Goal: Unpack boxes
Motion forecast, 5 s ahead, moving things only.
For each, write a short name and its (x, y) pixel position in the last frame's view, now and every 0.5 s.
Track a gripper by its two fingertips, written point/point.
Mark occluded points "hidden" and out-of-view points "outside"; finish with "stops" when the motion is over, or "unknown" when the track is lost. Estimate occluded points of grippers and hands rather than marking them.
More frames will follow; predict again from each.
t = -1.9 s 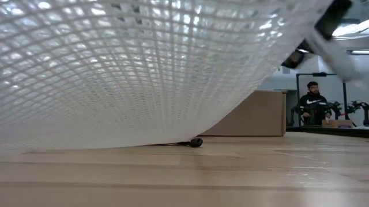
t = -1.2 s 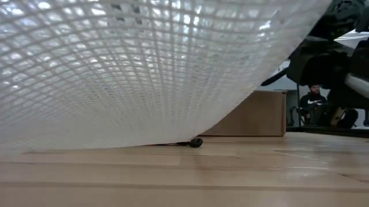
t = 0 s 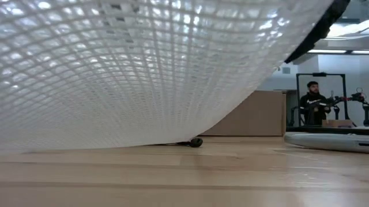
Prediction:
brown cardboard box: (225, 113) (223, 113) (209, 112) (203, 110) (210, 109) stops
silver utility knife: (338, 142) (338, 142) (338, 142) (338, 142) (338, 142) (338, 143) (338, 144) (342, 129) hidden hidden hidden
right gripper: (273, 57)/(285, 63) (263, 82)/(273, 85) (247, 87)/(259, 88) (261, 68)/(273, 71) (299, 61)/(310, 65) (331, 101)/(340, 106) (364, 141)/(368, 146) (366, 124)/(368, 129) outside outside outside

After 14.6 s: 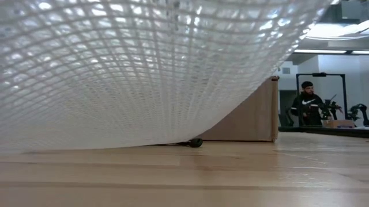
brown cardboard box: (210, 109) (210, 109) (210, 109) (210, 109) (210, 109) (210, 109) (210, 109) (210, 109) (210, 109) (210, 109) (181, 109)
right gripper: outside outside outside outside outside outside outside outside (259, 56)/(264, 59) (258, 68)/(261, 71) (270, 60)/(274, 63)

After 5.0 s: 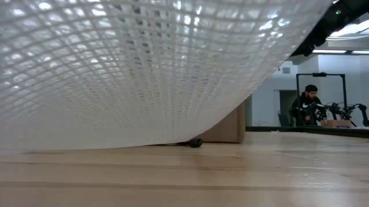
brown cardboard box: (181, 109) (186, 109) (186, 109) (174, 110) (166, 110) (163, 110) (165, 110) (167, 110) (164, 109) (164, 109) (161, 110)
silver utility knife: (274, 61) (258, 70) (254, 72) (253, 78) (253, 79) (257, 82) (258, 83) (261, 83) (269, 77) (268, 78) (263, 81)
right gripper: (270, 60)/(274, 63) (259, 71)/(262, 75) (255, 73)/(258, 77) (252, 78)/(255, 81) (252, 79)/(254, 82) (256, 80)/(258, 84) (256, 80)/(258, 84) (259, 81)/(261, 84) (266, 74)/(268, 78) (266, 76)/(268, 80) (262, 79)/(264, 83)

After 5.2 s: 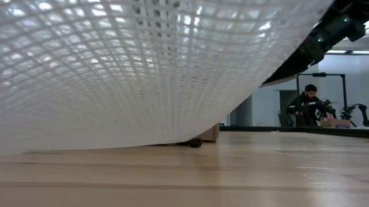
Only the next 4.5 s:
silver utility knife: (262, 81) (259, 80) (258, 84) (260, 86) (262, 88) (268, 88) (281, 88) (301, 89) (327, 135) (336, 137)
white mesh zipper pouch: (135, 67) (135, 67) (133, 67) (125, 68) stops
right gripper: (261, 80)/(262, 84) (258, 79)/(260, 83) (258, 81)/(260, 86) (260, 81)/(260, 87) (262, 81)/(263, 89) (267, 81)/(270, 89) (280, 80)/(285, 89) (303, 81)/(310, 88) (327, 129)/(337, 137) (265, 79)/(270, 92)

